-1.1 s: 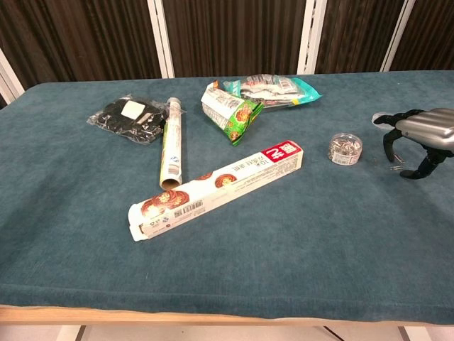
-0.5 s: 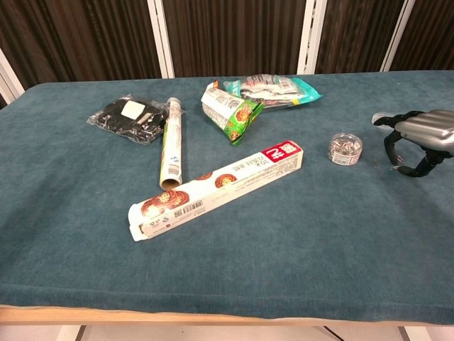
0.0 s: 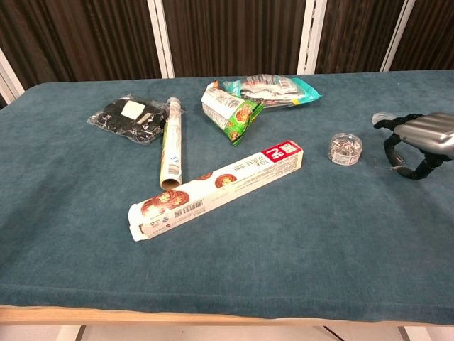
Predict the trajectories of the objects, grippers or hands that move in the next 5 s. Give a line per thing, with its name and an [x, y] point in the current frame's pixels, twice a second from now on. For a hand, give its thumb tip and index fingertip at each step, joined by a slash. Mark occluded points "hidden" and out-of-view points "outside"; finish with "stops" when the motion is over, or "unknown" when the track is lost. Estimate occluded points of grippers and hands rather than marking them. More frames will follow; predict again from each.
silver paper clip: [397, 168] [399, 168] [387, 150] [362, 135] [347, 142] stops
silver paper clip: [399, 158] [399, 158] [399, 158] [399, 158] [399, 158] [399, 158] [399, 158] [399, 158] [399, 158] [390, 159] [390, 161]
right robot hand: [398, 170]/[397, 166] [398, 170]/[398, 166] [386, 152]/[387, 148] [362, 136]/[362, 132] [354, 139]/[351, 134] [379, 143]/[373, 135] [414, 151]/[404, 141] [412, 161]/[403, 153] [405, 164]/[397, 156] [395, 168]/[387, 157] [395, 168]/[387, 158]

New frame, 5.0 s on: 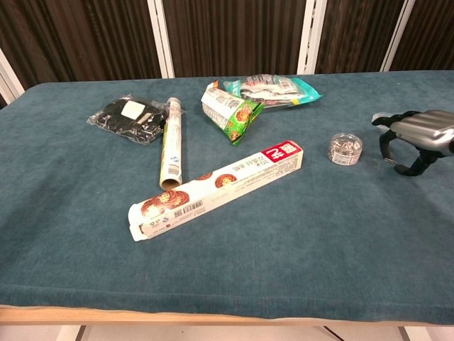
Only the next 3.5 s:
silver paper clip: [390, 161] [389, 161] [391, 161] [393, 161] [390, 151] [368, 134] [350, 139] [347, 144]
right robot hand: [395, 168]/[387, 158] [393, 166]/[386, 158] [393, 165]/[387, 159] [391, 163]/[391, 160] [388, 154]/[388, 150] [365, 137]/[365, 133] [354, 133]/[350, 129] outside

